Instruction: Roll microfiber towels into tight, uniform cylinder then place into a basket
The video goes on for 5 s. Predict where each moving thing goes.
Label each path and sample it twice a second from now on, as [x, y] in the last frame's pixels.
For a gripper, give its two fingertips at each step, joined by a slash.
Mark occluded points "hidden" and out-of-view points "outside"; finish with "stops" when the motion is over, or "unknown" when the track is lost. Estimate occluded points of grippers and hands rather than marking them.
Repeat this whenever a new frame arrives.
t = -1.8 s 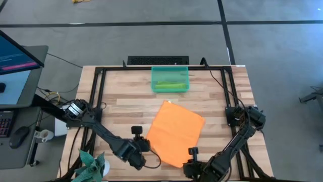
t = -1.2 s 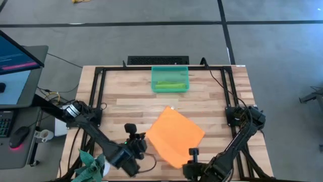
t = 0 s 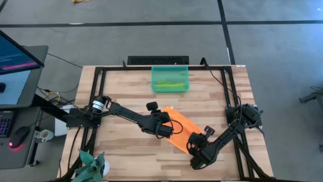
robot's left gripper: [160, 110]/[160, 110] [150, 113]/[150, 113] [145, 131]/[145, 131] [147, 120]/[147, 120] [155, 114]/[155, 114] [156, 112]/[156, 113] [152, 107]/[152, 111] [148, 117]/[148, 121] [160, 126]/[160, 129] [162, 127]/[162, 130] [157, 126]/[156, 129]
robot's right gripper: [197, 135]/[197, 134] [194, 142]/[194, 142] [189, 154]/[189, 154] [192, 146]/[192, 146] [195, 141]/[196, 141] [196, 136]/[197, 136] [197, 134]/[198, 134] [197, 135]/[198, 133] [199, 132]/[202, 128] [192, 135]/[194, 132] [196, 125]/[198, 122]

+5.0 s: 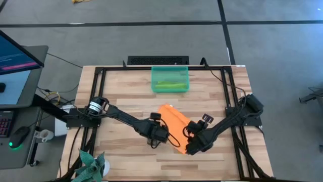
orange microfiber towel: [176, 128] [162, 120] [162, 120] [162, 120] [152, 131] [148, 131] [149, 131] [152, 131] [155, 132] [159, 132] [164, 130]
robot's left gripper: [157, 126]/[156, 129] [148, 108]/[147, 111] [166, 120]/[167, 123] [160, 134]/[160, 137] [141, 141]/[140, 144] [157, 131]/[156, 134] [152, 128]/[151, 131] [160, 134]/[160, 137] [165, 124]/[165, 127] [165, 123]/[165, 126] [173, 119]/[173, 122]
robot's right gripper: [196, 125]/[198, 122] [197, 107]/[201, 105] [194, 112]/[197, 109] [193, 109]/[196, 106] stops

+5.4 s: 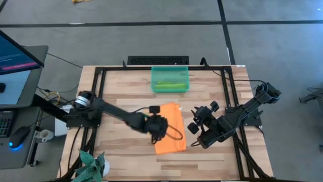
orange microfiber towel: [168, 128] [168, 128] [168, 128] [168, 128] [168, 128] [168, 128] [169, 130] [169, 133] [168, 139] [166, 141] [166, 136]
robot's left gripper: [164, 120]/[164, 122] [155, 137]/[155, 140] [154, 141]/[154, 147] [158, 147]/[156, 153] [160, 146]/[158, 153] [158, 145]/[156, 152] [158, 148]/[157, 150] [157, 151]/[157, 152] [153, 155]/[153, 155] [150, 152]/[150, 152] [151, 136]/[151, 136]
robot's right gripper: [191, 111]/[194, 108] [183, 137]/[184, 132] [181, 147]/[181, 142] [177, 153]/[175, 144] [179, 154]/[178, 146] [180, 151]/[179, 145] [179, 146]/[179, 145] [180, 154]/[180, 154] [178, 162]/[178, 162] [176, 167]/[176, 167] [179, 144]/[179, 144]

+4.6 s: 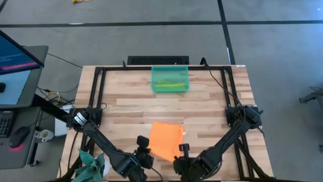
orange microfiber towel: [166, 141] [166, 135] [168, 132] [169, 131] [168, 131] [168, 130] [167, 129] stops
robot's left gripper: [150, 149]/[150, 149] [152, 133]/[152, 133] [155, 122]/[155, 122] [156, 122]/[156, 122] [154, 121]/[154, 125] [152, 133]/[152, 137] [157, 129]/[157, 131] [152, 130]/[152, 132] [155, 129]/[156, 131] [157, 130]/[157, 132] [156, 132]/[156, 134]
robot's right gripper: [177, 164]/[177, 163] [179, 141]/[179, 141] [182, 133]/[182, 133] [182, 131]/[182, 131] [182, 131]/[182, 131] [178, 127]/[178, 126] [179, 124]/[179, 124] [177, 121]/[177, 120] [177, 121]/[177, 121] [176, 123]/[177, 120] [181, 120]/[184, 113]

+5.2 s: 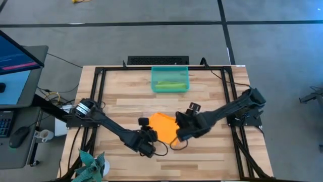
orange microfiber towel: [165, 129] [165, 129] [165, 129] [165, 129] [164, 128] [163, 126] [162, 125] [162, 125] [159, 134] [159, 136] [159, 136]
robot's left gripper: [153, 128]/[153, 130] [145, 122]/[146, 123] [157, 121]/[158, 123] [162, 125]/[162, 127] [150, 126]/[151, 127] [150, 110]/[151, 112] [163, 119]/[163, 120] [164, 123]/[165, 124] [162, 134]/[161, 136] [157, 134]/[157, 136] [147, 129]/[147, 131]
robot's right gripper: [182, 119]/[185, 113] [185, 130]/[188, 124] [184, 122]/[186, 117] [184, 123]/[186, 119] [182, 119]/[184, 115] [182, 118]/[183, 114] [181, 118]/[183, 114] [181, 118]/[183, 114] [181, 118]/[183, 114] [176, 118]/[178, 114] [166, 121]/[167, 118]

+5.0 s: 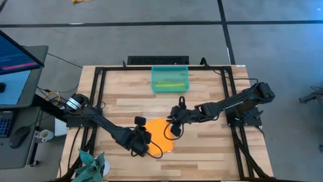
orange microfiber towel: [159, 136] [159, 136] [159, 136] [158, 134] [160, 131] [164, 129] stops
robot's left gripper: [147, 129]/[147, 131] [148, 129]/[147, 131] [151, 128]/[151, 130] [148, 124]/[148, 125] [151, 117]/[152, 118] [144, 113]/[145, 115] [148, 120]/[148, 122] [151, 131]/[151, 133] [146, 140]/[146, 142] [147, 139]/[147, 141] [149, 137]/[149, 144]
robot's right gripper: [166, 121]/[167, 118] [160, 119]/[161, 118] [163, 121]/[163, 121] [164, 122]/[164, 122] [167, 121]/[167, 121] [173, 118]/[174, 117] [174, 119]/[174, 118] [179, 129]/[179, 128] [182, 143]/[182, 142] [183, 147]/[183, 145] [183, 149]/[183, 141]

